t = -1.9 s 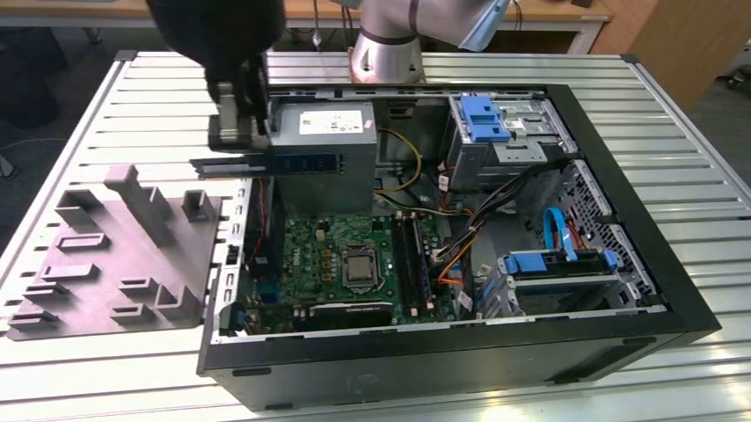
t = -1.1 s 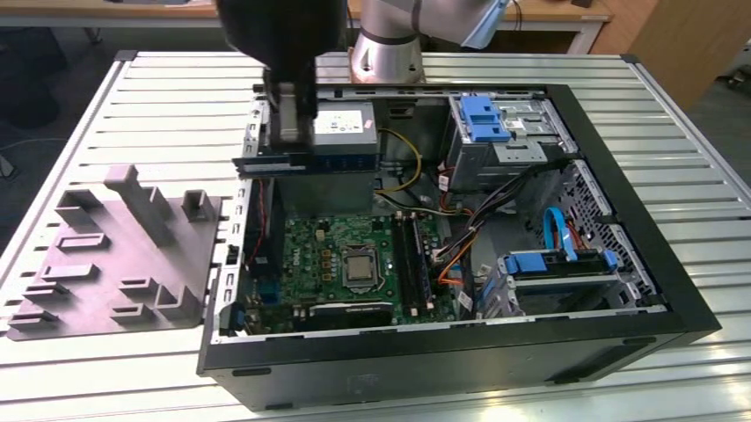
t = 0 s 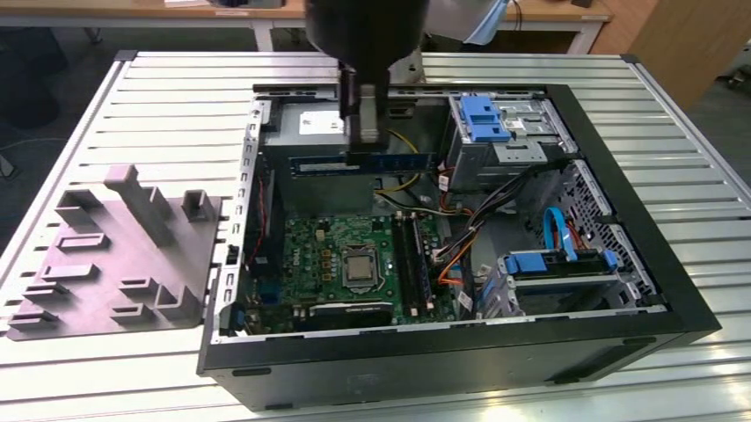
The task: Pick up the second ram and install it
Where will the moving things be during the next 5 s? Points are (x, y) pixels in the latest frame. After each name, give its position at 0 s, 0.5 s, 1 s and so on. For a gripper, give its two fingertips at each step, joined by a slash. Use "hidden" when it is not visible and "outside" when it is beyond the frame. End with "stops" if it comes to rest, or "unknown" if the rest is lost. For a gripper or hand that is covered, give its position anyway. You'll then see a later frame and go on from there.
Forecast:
blue RAM stick: (363, 165) (368, 169) (373, 172) (376, 176) (375, 182) (374, 188) (374, 193) (373, 199) (372, 203) stops
gripper: (359, 173)/(359, 174) (374, 175)/(374, 177) (374, 176)/(375, 177) (374, 182)/(374, 183) (374, 188)/(374, 189) (374, 194)/(374, 195) (374, 199)/(374, 200) (373, 204)/(374, 206) (373, 207)/(373, 208) stops

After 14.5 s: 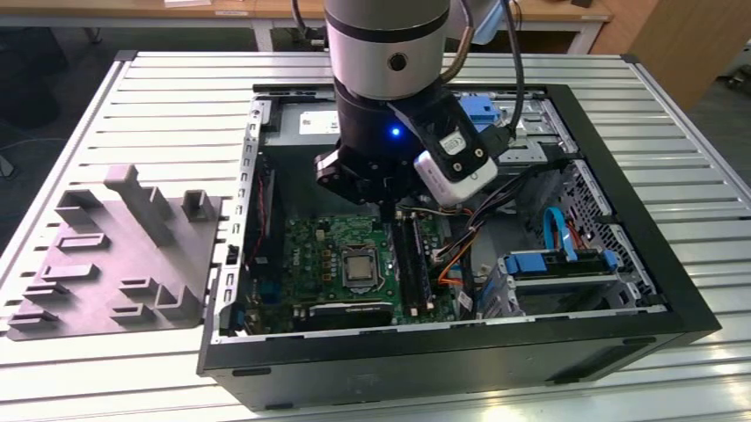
blue RAM stick: (392, 219) (393, 221) (394, 222) (395, 224) (397, 227) (400, 231) (403, 236) (407, 241) (407, 244) (408, 247) (408, 250)
gripper: (390, 225)/(388, 225) (390, 225)/(388, 225) (390, 226)/(388, 226) (391, 221)/(390, 221) (394, 224)/(393, 224) (405, 227)/(404, 227) (410, 231)/(408, 231) (409, 235)/(408, 236) (408, 240)/(407, 240) stops

